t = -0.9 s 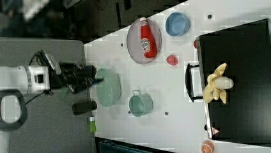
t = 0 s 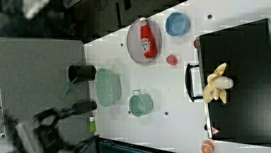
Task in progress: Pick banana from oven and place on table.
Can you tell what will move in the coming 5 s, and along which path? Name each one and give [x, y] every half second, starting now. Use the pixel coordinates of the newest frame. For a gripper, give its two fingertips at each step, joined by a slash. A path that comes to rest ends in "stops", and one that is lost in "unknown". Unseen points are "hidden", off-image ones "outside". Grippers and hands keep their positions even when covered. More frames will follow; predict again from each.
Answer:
plush peeled banana: [218, 85] [218, 85] [218, 85] [215, 84] [209, 83] [201, 86] [180, 104] [114, 102] [92, 96] [111, 94] [133, 92]
robot gripper: [80, 108]/[98, 136] [126, 97]/[143, 124] [172, 86]/[188, 113] [200, 80]/[213, 102] [205, 81]/[214, 93] [205, 85]/[210, 89] [185, 102]/[190, 105] [120, 100]/[125, 101] [97, 96]/[101, 96] [110, 93]/[115, 96] [125, 89]/[133, 97]

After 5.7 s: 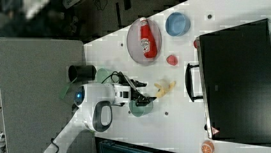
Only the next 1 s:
robot gripper: [147, 85]/[156, 98] [114, 81]/[125, 97] [84, 78]/[96, 96]

